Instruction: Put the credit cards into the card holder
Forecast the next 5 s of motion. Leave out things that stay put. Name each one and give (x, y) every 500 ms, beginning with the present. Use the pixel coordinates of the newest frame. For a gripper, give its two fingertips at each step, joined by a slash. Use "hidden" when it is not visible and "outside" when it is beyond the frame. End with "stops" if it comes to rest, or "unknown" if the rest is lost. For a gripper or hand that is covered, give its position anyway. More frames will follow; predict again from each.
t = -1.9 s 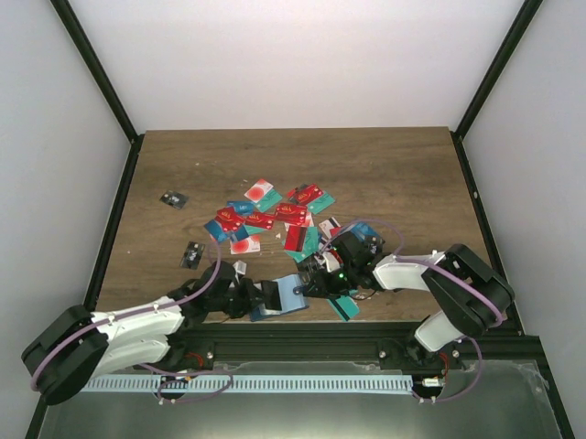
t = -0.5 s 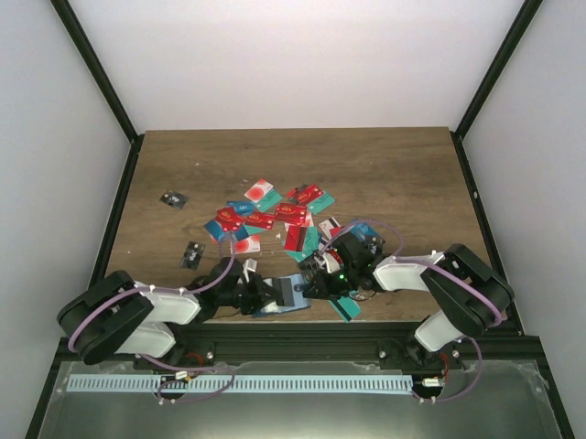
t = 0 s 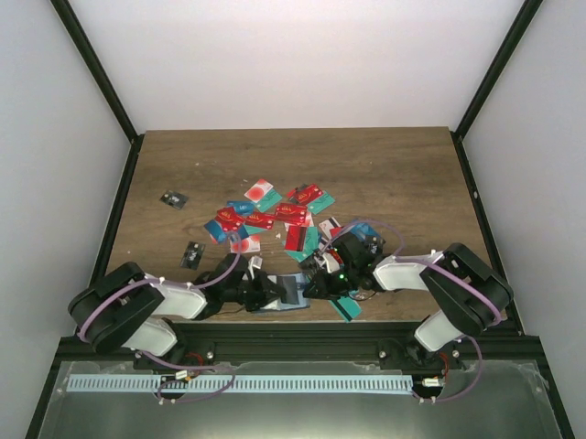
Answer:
black credit card: (287, 290) (293, 288) (293, 287) (291, 287) (290, 288) (290, 288) (290, 288) (290, 287) (288, 287) (283, 287) (266, 290)
robot's left gripper: (286, 292)/(286, 292) (291, 290)/(292, 290) (289, 291)/(293, 288) (282, 295)/(294, 288) (277, 287)/(290, 282) (280, 288)/(281, 287) (279, 291)/(279, 291) (279, 291)/(279, 291) (279, 291)/(279, 291) (274, 286)/(277, 286) (237, 269)/(243, 266)
robot's right gripper: (304, 295)/(310, 296) (304, 295)/(309, 295) (305, 293)/(312, 294) (308, 290)/(316, 291) (304, 284)/(313, 286) (294, 294)/(302, 297) (293, 295)/(302, 299) (292, 294)/(301, 298) (288, 292)/(297, 296) (279, 285)/(287, 289) (234, 278)/(246, 281)

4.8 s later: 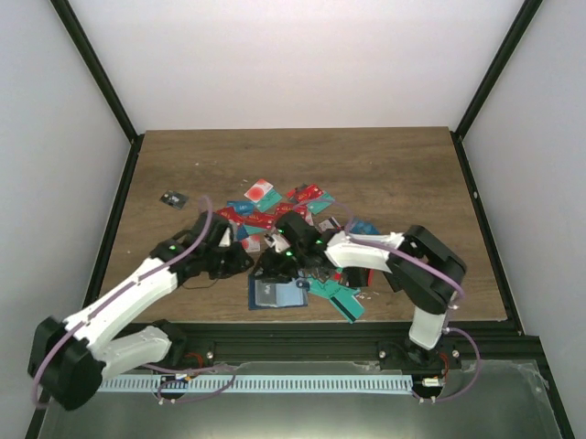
teal card with black stripe: (347, 306) (347, 306) (347, 306) (347, 306) (347, 307) (348, 309) (349, 310) (348, 310) (348, 304) (344, 290) (338, 269)
robot's left gripper: (248, 265)/(254, 263) (240, 274)/(245, 272) (267, 279)/(271, 278) (322, 276)/(326, 276) (336, 286)/(341, 286) (338, 288)/(343, 289) (343, 293)/(347, 293) (347, 296)/(351, 297) (348, 299)/(352, 299) (341, 291)/(345, 291) (318, 251)/(324, 250)
robot's right gripper: (251, 278)/(262, 281) (241, 276)/(255, 278) (314, 275)/(333, 280) (345, 309)/(366, 323) (342, 312)/(360, 327) (342, 311)/(357, 325) (345, 314)/(357, 325) (349, 319)/(354, 323) (352, 317)/(353, 318) (347, 305)/(348, 306) (338, 283)/(339, 283)

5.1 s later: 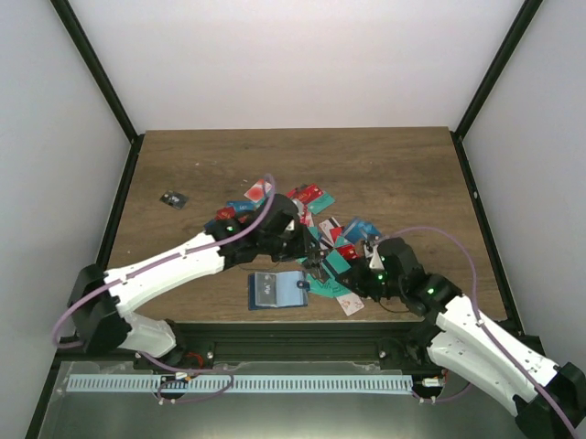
teal card with black stripe: (337, 266) (327, 219) (317, 193) (308, 186) (304, 186) (303, 186) (293, 196) (273, 219) (271, 243) (271, 264) (271, 284)
robot's left gripper: (313, 248)/(319, 246) (280, 222)/(292, 213) (284, 208)/(291, 199) (290, 197)/(294, 190) (293, 196)/(295, 190) (297, 194)/(299, 191) (299, 192)/(299, 192) (270, 222)/(270, 222) (266, 263)/(267, 263) (263, 284)/(263, 284) (267, 284)/(267, 284)
robot's right gripper: (337, 278)/(338, 278) (327, 233)/(327, 234) (319, 203)/(319, 203) (306, 204)/(306, 204) (304, 204)/(304, 204) (303, 204)/(303, 204) (302, 206)/(301, 209) (303, 230)/(309, 237) (306, 255)/(317, 259) (308, 279)/(318, 283) (305, 283)/(316, 287)

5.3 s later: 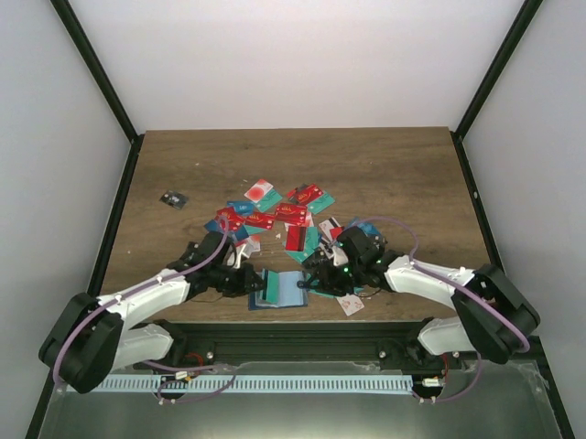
teal card with black stripe: (270, 286) (273, 287) (275, 286) (277, 284) (280, 284) (284, 286) (289, 287) (294, 288) stops
robot's left gripper: (266, 286)/(266, 286) (269, 287)/(269, 287) (272, 286)/(272, 286) (274, 284)/(274, 284) (276, 285)/(276, 285) (279, 287)/(279, 287) (285, 288)/(285, 288) (289, 289)/(289, 289) (292, 290)/(292, 290) (290, 293)/(294, 291) (281, 290)/(294, 287)
robot's right gripper: (306, 285)/(316, 289) (308, 289)/(316, 292) (303, 288)/(310, 290) (302, 288)/(309, 290) (302, 288)/(309, 290) (302, 288)/(309, 290) (302, 288)/(309, 290) (302, 288)/(309, 290) (305, 283)/(316, 286) (309, 274)/(326, 278) (309, 271)/(324, 276)

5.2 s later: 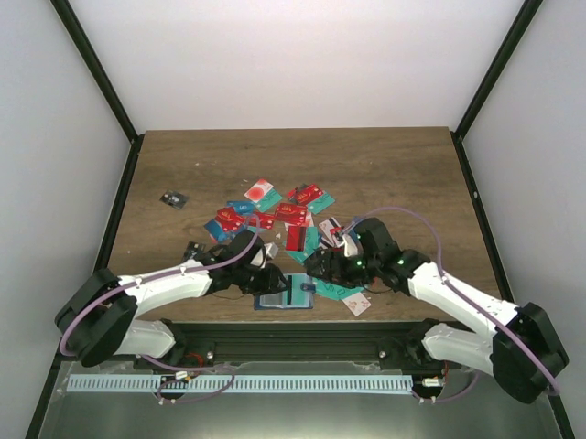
robot's right gripper: (308, 272)/(323, 277) (297, 289)/(311, 295) (292, 291)/(306, 296) (293, 293)/(308, 297) (292, 288)/(308, 292) (292, 289)/(308, 293) (292, 290)/(309, 293) (294, 290)/(311, 294) (296, 292)/(313, 296) (292, 290)/(309, 294) (289, 289)/(304, 292)

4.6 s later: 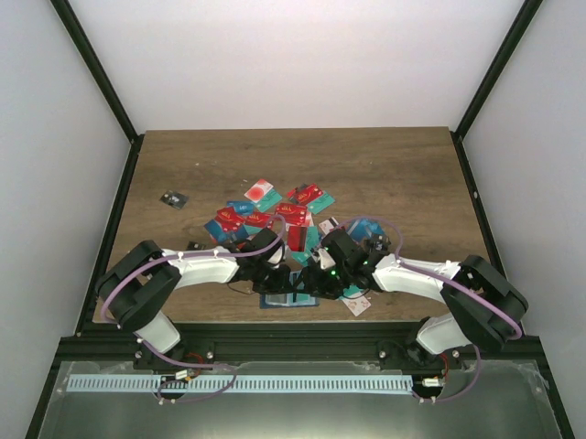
robot's left gripper: (291, 291)/(292, 291) (292, 289)/(292, 289) (291, 289)/(292, 289) (292, 289)/(292, 289) (290, 285)/(290, 285) (269, 276)/(269, 276) (251, 284)/(252, 283) (265, 284)/(266, 284) (272, 283)/(277, 282) (271, 260)/(279, 258) (273, 259)/(281, 257)
robot's right gripper: (292, 290)/(308, 294) (289, 289)/(304, 292) (290, 287)/(307, 289) (286, 287)/(303, 289) (286, 290)/(302, 292) (269, 286)/(286, 288) (265, 287)/(283, 288) (285, 295)/(305, 294) (304, 276)/(325, 277) (343, 267)/(375, 277) (344, 271)/(377, 277)

